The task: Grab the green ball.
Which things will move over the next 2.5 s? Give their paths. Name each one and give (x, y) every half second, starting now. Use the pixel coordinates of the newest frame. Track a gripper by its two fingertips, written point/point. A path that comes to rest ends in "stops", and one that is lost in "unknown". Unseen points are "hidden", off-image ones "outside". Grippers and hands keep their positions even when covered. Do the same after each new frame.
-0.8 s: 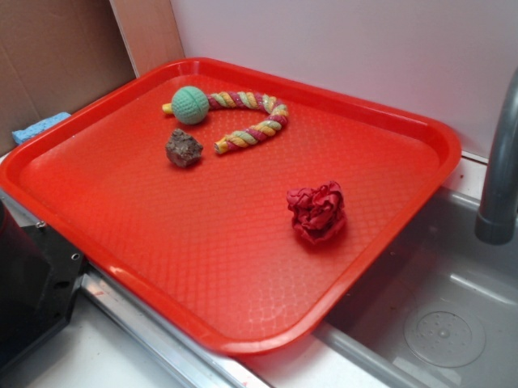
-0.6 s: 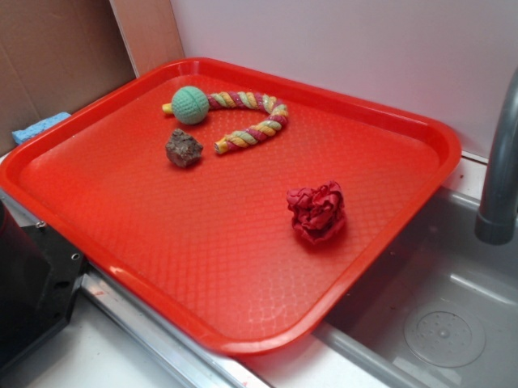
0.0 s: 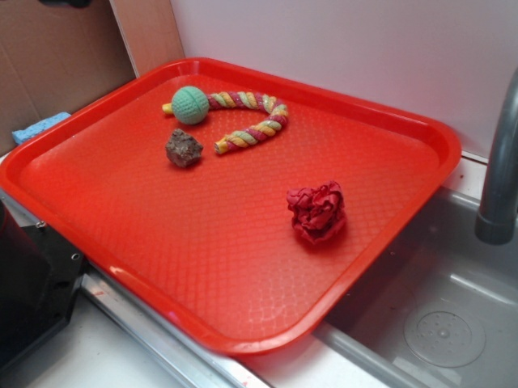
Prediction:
robot's right gripper: (17, 10)/(76, 17) (72, 41)/(136, 35) (119, 69)/(177, 61) (148, 98)/(201, 92) (174, 110)/(207, 106) (186, 113)/(203, 110)

